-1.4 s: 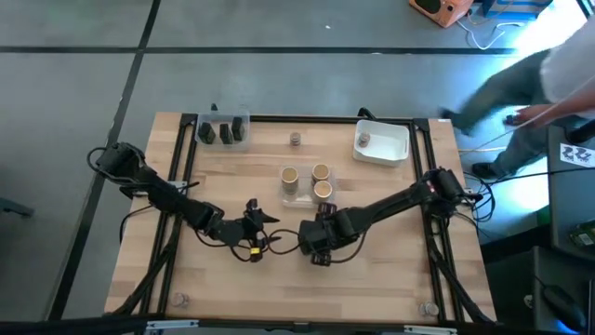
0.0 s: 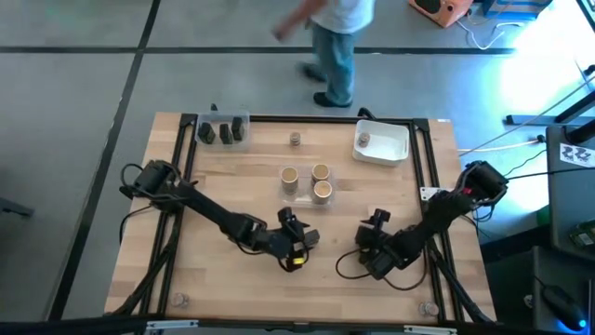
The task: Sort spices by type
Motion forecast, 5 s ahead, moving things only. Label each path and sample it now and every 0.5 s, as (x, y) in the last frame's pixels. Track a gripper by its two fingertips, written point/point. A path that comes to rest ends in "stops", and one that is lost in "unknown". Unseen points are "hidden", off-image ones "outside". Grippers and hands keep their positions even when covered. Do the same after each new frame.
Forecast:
black spice bottle: (311, 238) (308, 233) (305, 227) (295, 212) (261, 161) (238, 128) (238, 124) hidden hidden hidden (237, 124)
robot's left gripper: (310, 227)/(314, 247) (309, 229)/(313, 244) (308, 231)/(310, 238) (297, 209)/(300, 217) (258, 156)/(264, 162) (236, 135)/(243, 139) (241, 129)/(246, 134) (242, 125)/(247, 130) (239, 130)/(244, 134) (237, 126)/(247, 134) (256, 168)/(262, 180)
robot's right gripper: (355, 237)/(361, 221) (347, 234)/(354, 219) (345, 233)/(353, 218) stops

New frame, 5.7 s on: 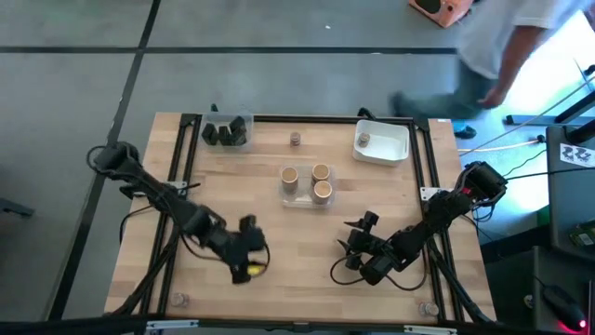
robot's left gripper: (267, 247)/(267, 263) (251, 289)/(249, 307) (187, 301)/(192, 317) (178, 289)/(183, 304) (177, 293)/(181, 309) (176, 296)/(178, 306) (204, 286)/(206, 297) (249, 254)/(250, 264) (287, 224)/(289, 233) (304, 219)/(305, 229) (307, 222)/(306, 232)
robot's right gripper: (338, 239)/(344, 223) (335, 242)/(342, 226) (335, 245)/(341, 229) (333, 247)/(339, 231) (333, 247)/(339, 230) (333, 247)/(339, 230) (334, 250)/(340, 234) (334, 252)/(338, 235) (335, 241)/(340, 224) (340, 236)/(344, 221) (340, 238)/(345, 222)

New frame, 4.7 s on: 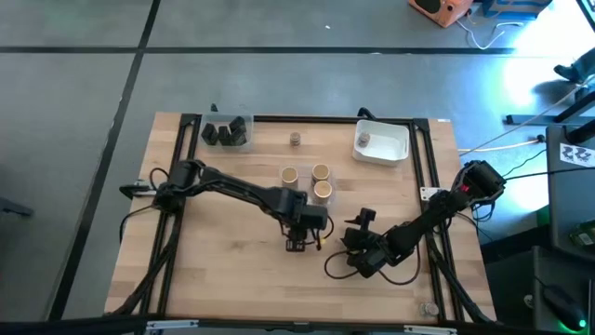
small clear spice jar: hidden hidden hidden (310, 229) (310, 229) (310, 229) (312, 228) (315, 226) hidden hidden (370, 143)
robot's left gripper: (304, 220)/(304, 230) (308, 222)/(308, 233) (305, 218)/(305, 232) (277, 224)/(277, 239) (276, 231)/(277, 245) (276, 229)/(278, 242) (276, 228)/(278, 241) (276, 228)/(278, 241) (276, 224)/(279, 237) (278, 214)/(282, 227) (281, 209)/(285, 221)
robot's right gripper: (340, 238)/(345, 222) (339, 238)/(344, 222) (338, 239)/(343, 223) (315, 239)/(320, 222) (305, 234)/(310, 218) (303, 235)/(308, 220) (305, 232)/(308, 222) (322, 212)/(326, 201) (355, 155)/(363, 146) (366, 140)/(375, 135) (365, 143)/(373, 139)

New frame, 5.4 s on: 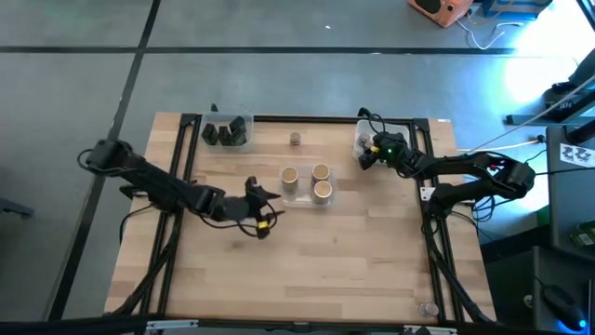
small clear spice jar: (295, 139) hidden hidden hidden hidden hidden hidden (356, 207) hidden hidden hidden
robot's left gripper: (281, 198)/(285, 211) (281, 139)/(290, 154) (288, 121)/(298, 134) (292, 131)/(301, 143) (294, 135)/(298, 143) (300, 138)/(302, 145) (326, 150)/(327, 158) (350, 178)/(349, 189) (353, 216)/(350, 225) (348, 221)/(346, 231) (348, 219)/(346, 233)
robot's right gripper: (363, 146)/(373, 140) (360, 141)/(373, 132) (360, 144)/(372, 134) (360, 144)/(372, 134) (360, 144)/(372, 134) (360, 145)/(373, 135) (354, 150)/(365, 137) (366, 156)/(377, 141) (366, 204)/(367, 186) (363, 225)/(363, 208) (360, 226)/(361, 210)

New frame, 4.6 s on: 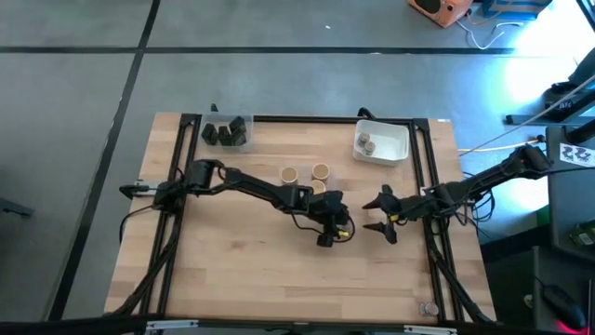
small clear spice jar: hidden hidden hidden hidden hidden (354, 203) (371, 166) (384, 143) (385, 145) (383, 148) (382, 149)
robot's left gripper: (348, 221)/(346, 231) (347, 219)/(344, 233) (339, 214)/(336, 229) (340, 214)/(337, 229) (339, 215)/(336, 230) (339, 216)/(335, 231) stops
robot's right gripper: (363, 226)/(362, 209) (359, 228)/(359, 211) (347, 235)/(346, 217) (341, 233)/(341, 218) (341, 229)/(342, 219) (347, 216)/(349, 206) (363, 169)/(370, 160) (377, 143)/(386, 138) (380, 146)/(388, 142) (377, 148)/(388, 143) (373, 152)/(384, 143)

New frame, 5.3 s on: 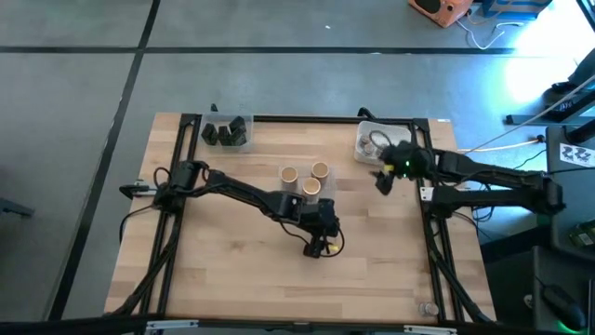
robot's left gripper: (337, 228)/(333, 243) (334, 243)/(331, 260) (331, 251)/(331, 268) (332, 254)/(333, 271) (332, 254)/(334, 272) (332, 254)/(333, 272) (332, 254)/(333, 272) (327, 257)/(328, 275) (317, 249)/(317, 266) (300, 231)/(301, 247) (272, 206)/(274, 221)
robot's right gripper: (370, 170)/(378, 158) (373, 228)/(372, 212) (391, 267)/(389, 248) (426, 309)/(426, 289) (431, 317)/(432, 298) (433, 318)/(434, 299) (432, 314)/(432, 301) (408, 284)/(409, 272) (387, 228)/(390, 217) (379, 168)/(383, 158) (380, 136)/(387, 129)

